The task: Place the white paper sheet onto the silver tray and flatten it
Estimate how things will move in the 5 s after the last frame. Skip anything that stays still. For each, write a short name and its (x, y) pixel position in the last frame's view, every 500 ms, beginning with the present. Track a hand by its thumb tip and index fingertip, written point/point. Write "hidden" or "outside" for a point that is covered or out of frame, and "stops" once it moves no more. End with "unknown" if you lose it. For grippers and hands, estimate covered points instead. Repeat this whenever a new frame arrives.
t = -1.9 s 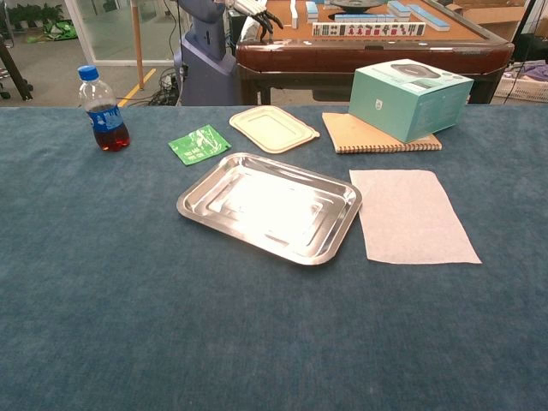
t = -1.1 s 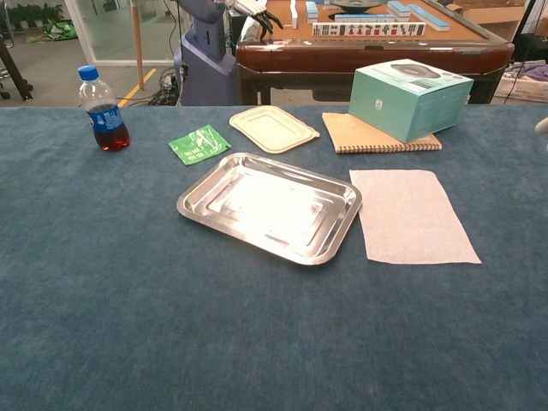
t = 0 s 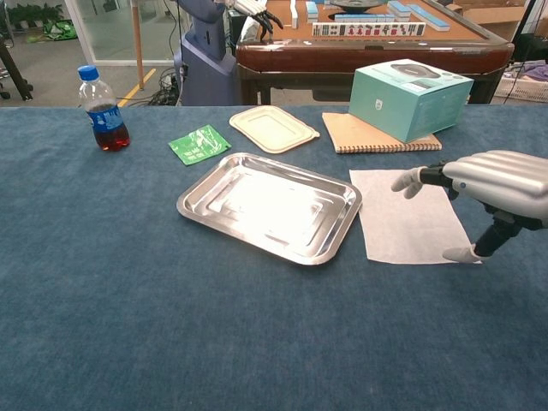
white paper sheet: (409, 216) (409, 216) (409, 216) (409, 215) (405, 211) (398, 201) (395, 192) (395, 184) (411, 154) (364, 116) (303, 128)
right robot hand: (444, 254)/(393, 188) (467, 268)/(413, 207) (458, 269)/(407, 208) (457, 266)/(406, 207) (453, 257)/(406, 204) (441, 237)/(411, 204) (435, 219)/(429, 207) (442, 199)/(445, 192) (448, 139)/(452, 133) (391, 59)/(395, 52) (330, 61)/(333, 54)

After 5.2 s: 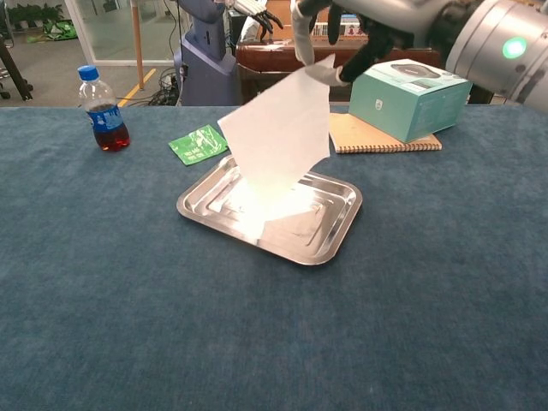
white paper sheet: (278, 137) (270, 190) (281, 204) (282, 200) (273, 199) (264, 200) (266, 201) (275, 199) (283, 203) stops
right robot hand: (307, 70)/(309, 63) (331, 159)/(334, 153) (349, 181)/(351, 175) (346, 183)/(348, 177) (332, 185)/(334, 179) (327, 184)/(329, 178) (334, 185)/(337, 180) (340, 184)/(327, 167) (353, 182)/(302, 131) (355, 137)/(312, 116) (365, 131)/(323, 143)

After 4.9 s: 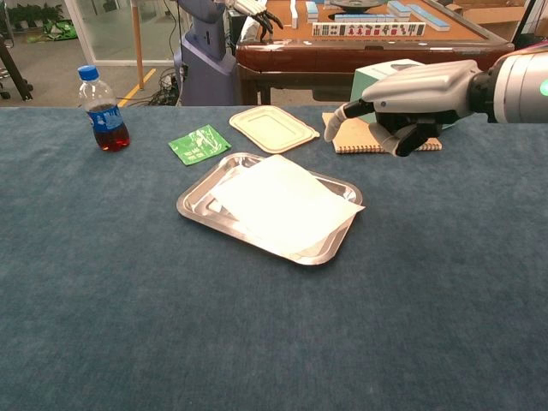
white paper sheet: (284, 204) (284, 204) (284, 204) (276, 205) (267, 209) stops
right robot hand: (370, 127)/(327, 140) (344, 149)/(308, 158) (323, 170)/(294, 177) (305, 178)/(280, 186) (290, 180)/(266, 188) (289, 179)/(260, 189) (300, 192)/(264, 203) (319, 222)/(281, 234) (321, 229)/(285, 241) (330, 223)/(294, 235) (337, 175)/(291, 179)

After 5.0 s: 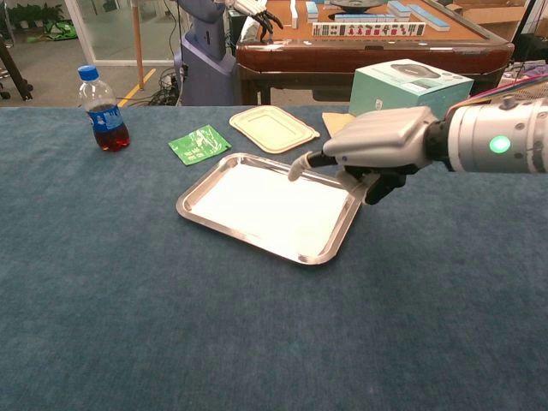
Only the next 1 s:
right robot hand: (337, 175)/(291, 179) (465, 103)/(416, 83) outside

